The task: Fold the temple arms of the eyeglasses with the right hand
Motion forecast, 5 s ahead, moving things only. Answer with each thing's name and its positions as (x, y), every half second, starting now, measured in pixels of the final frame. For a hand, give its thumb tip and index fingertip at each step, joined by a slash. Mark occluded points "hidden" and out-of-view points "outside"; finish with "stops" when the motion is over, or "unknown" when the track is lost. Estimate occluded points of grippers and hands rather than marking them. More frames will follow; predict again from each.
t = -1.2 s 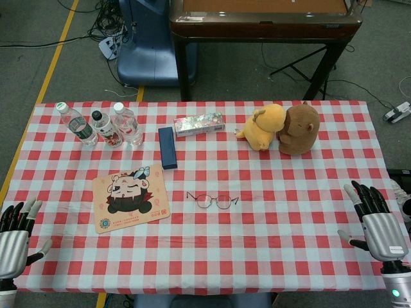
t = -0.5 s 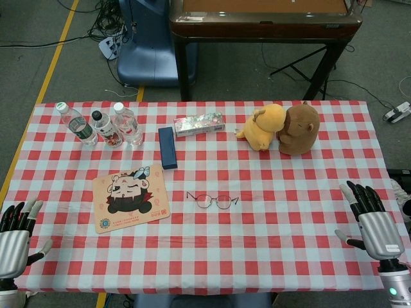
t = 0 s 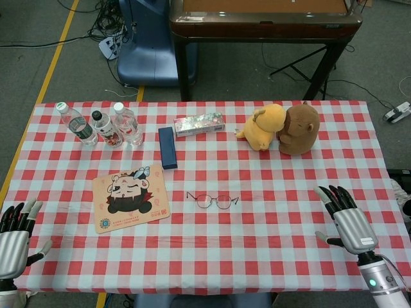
left robot hand: (51, 242)/(40, 203) (50, 242)/(39, 203) (48, 243)/(37, 204) (46, 243)/(35, 204) (45, 243)/(34, 205) (43, 244)/(31, 206) (41, 245)/(29, 206) (40, 246)/(27, 206) (42, 245)/(29, 206) (40, 245)/(28, 206) (38, 246)/(25, 207)
right robot hand: (317, 233)/(316, 189) (292, 226)/(283, 190) (268, 219)/(252, 196) (256, 218)/(238, 195) (247, 217)/(229, 195) (234, 218)/(216, 198) (228, 219)/(210, 201) (224, 221)/(206, 203) (223, 225)/(203, 207) (212, 229)/(190, 212) (210, 222)/(187, 203)

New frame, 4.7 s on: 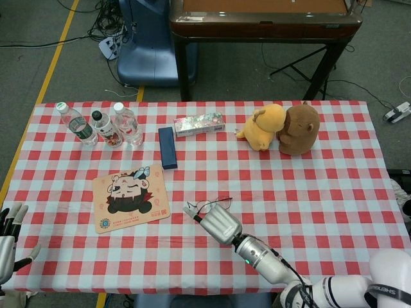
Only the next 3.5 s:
left robot hand: (39, 246)/(26, 207) (38, 246)/(24, 207) (42, 246)/(29, 207) (43, 246)/(31, 208) (43, 246)/(31, 208) (42, 246)/(29, 207) (44, 244)/(32, 205) (48, 243)/(37, 203)
right robot hand: (208, 225)/(184, 208) (211, 219)/(189, 200) (222, 217)/(205, 196) (230, 216)/(214, 196) (234, 216)/(218, 196) (239, 212)/(224, 191) (268, 205)/(254, 179) (298, 205)/(288, 175)

